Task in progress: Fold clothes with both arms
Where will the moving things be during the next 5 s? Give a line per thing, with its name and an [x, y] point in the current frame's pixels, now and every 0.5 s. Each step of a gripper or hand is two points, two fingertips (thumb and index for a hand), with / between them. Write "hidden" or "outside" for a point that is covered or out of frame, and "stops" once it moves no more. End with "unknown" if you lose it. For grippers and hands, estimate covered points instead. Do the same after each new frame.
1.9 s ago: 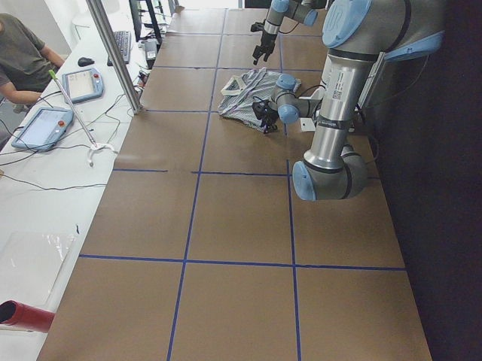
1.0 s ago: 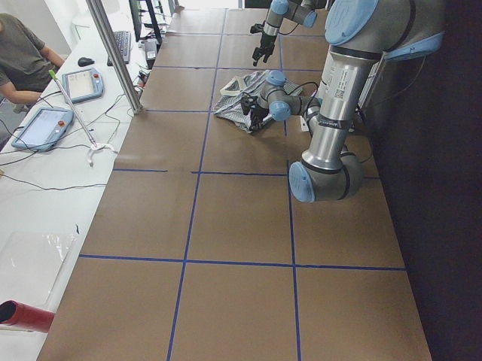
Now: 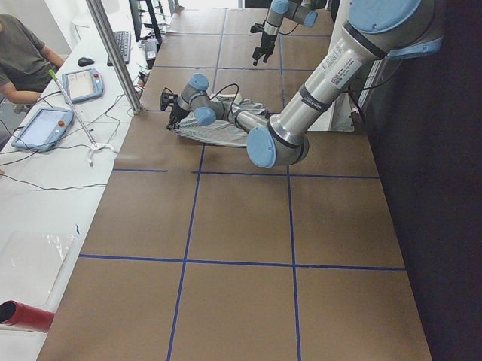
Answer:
robot's left gripper: [170, 130]/[170, 129] [184, 137]/[185, 131] [193, 141]/[193, 133] [194, 142]/[194, 134] [197, 141]/[197, 133] [198, 142]/[198, 134] [199, 142]/[199, 134] stops
robot's right gripper: [256, 67]/[265, 64] [251, 79]/[259, 75] [252, 99]/[254, 90] [256, 111]/[254, 100] [259, 115]/[256, 104] [262, 115]/[260, 103] [264, 109]/[260, 98] [266, 95]/[262, 84] [257, 99]/[254, 88] [247, 110]/[244, 99] [243, 109]/[241, 97]

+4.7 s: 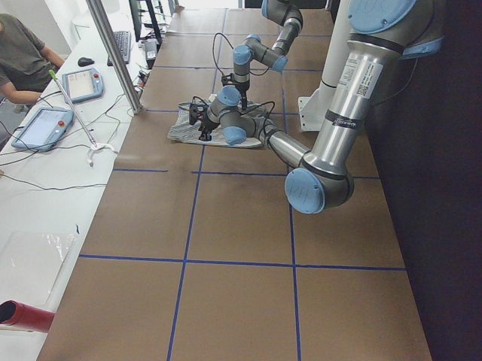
robot's left gripper: [201, 140]/[201, 131] [203, 139]/[203, 131] [203, 139]/[203, 130] [203, 137]/[203, 129] [204, 137]/[204, 128] [205, 137]/[205, 128] [207, 136]/[207, 126] [214, 131]/[213, 121] [218, 129]/[216, 118] stops
robot's right gripper: [245, 110]/[243, 99] [242, 104]/[240, 93] [243, 92]/[242, 81] [230, 100]/[232, 89] [211, 106]/[214, 95] [202, 102]/[205, 90] [207, 97]/[212, 87] [233, 97]/[241, 91] [248, 103]/[255, 99] [256, 107]/[264, 104] [261, 109]/[267, 105]

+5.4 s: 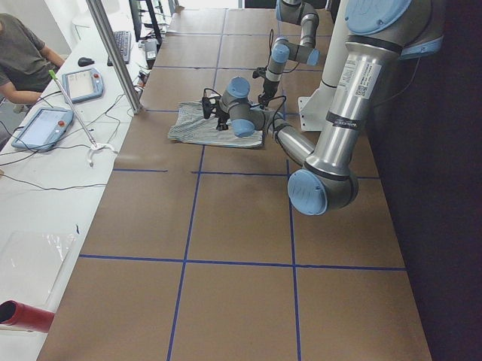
robot's left gripper: [218, 129]/[217, 118] [218, 129]/[217, 118] [218, 128]/[217, 117] [218, 128]/[217, 117] [218, 128]/[217, 117] [219, 129]/[217, 118] [220, 129]/[218, 118] [221, 129]/[219, 118] [225, 127]/[223, 116] [245, 126]/[242, 115] [264, 136]/[259, 127]
robot's right gripper: [262, 109]/[267, 107] [266, 109]/[266, 109] [265, 107]/[265, 106] [260, 107]/[263, 105] [261, 108]/[265, 105] [262, 109]/[266, 106] [263, 109]/[266, 107] [263, 107]/[263, 107] [264, 102]/[264, 102] [268, 97]/[268, 97] [269, 97]/[269, 97]

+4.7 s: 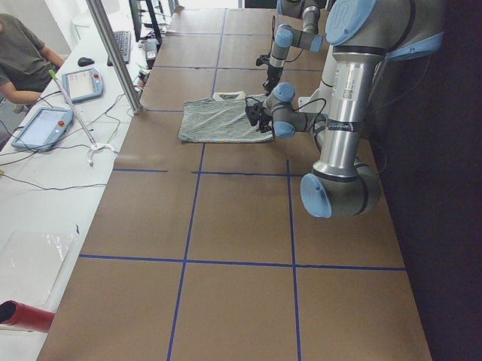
striped shirt: [226, 119] [226, 119] [226, 119] [229, 118] [234, 116] [239, 115] [240, 114] [236, 115] [233, 116] [230, 116] [228, 115]
robot's left gripper: [256, 130]/[252, 120] [268, 139]/[263, 130] [272, 140]/[268, 133] [272, 139]/[270, 135] [272, 134]/[272, 134] [284, 118]/[284, 118] [288, 104]/[288, 103] [262, 105]/[262, 104] [237, 110]/[237, 110] [204, 131]/[204, 130] [192, 135]/[190, 128]
robot's right gripper: [269, 97]/[269, 97] [269, 97]/[269, 97] [269, 97]/[269, 96] [269, 97]/[269, 96] [269, 96]/[269, 96] [281, 89]/[281, 89] [279, 77]/[279, 77] [250, 76]/[250, 76] [226, 84]/[226, 83] [201, 93]/[203, 92] [185, 82]/[194, 77]

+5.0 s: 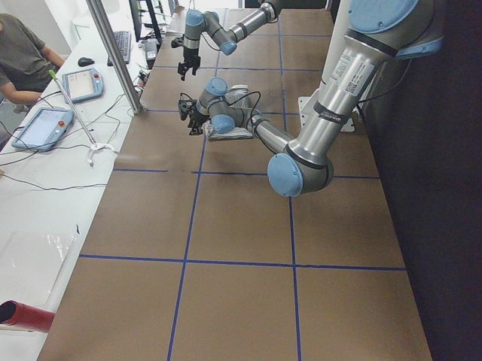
robot's left gripper: [192, 135]/[190, 128] [197, 147]/[198, 139] [184, 193]/[189, 184] [181, 241]/[187, 229] [194, 219]/[198, 206] [206, 241]/[212, 223] [210, 259]/[217, 233] [219, 270]/[224, 243] [222, 269]/[227, 242] stops
robot's right gripper: [185, 82]/[194, 77] [193, 61]/[200, 55] [207, 30]/[209, 25] [227, 14]/[226, 8] [231, 11]/[231, 6] [234, 15]/[233, 9] stops

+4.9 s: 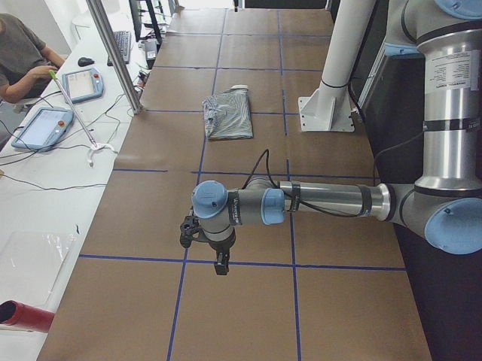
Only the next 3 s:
person's right hand: [53, 68]/[58, 70] [71, 61]/[79, 63] [83, 57]/[92, 59] stops
robot's left gripper: [226, 270]/[230, 243] [225, 269]/[229, 242] [225, 264]/[229, 237] [225, 261]/[229, 234] [222, 258]/[227, 231] stops

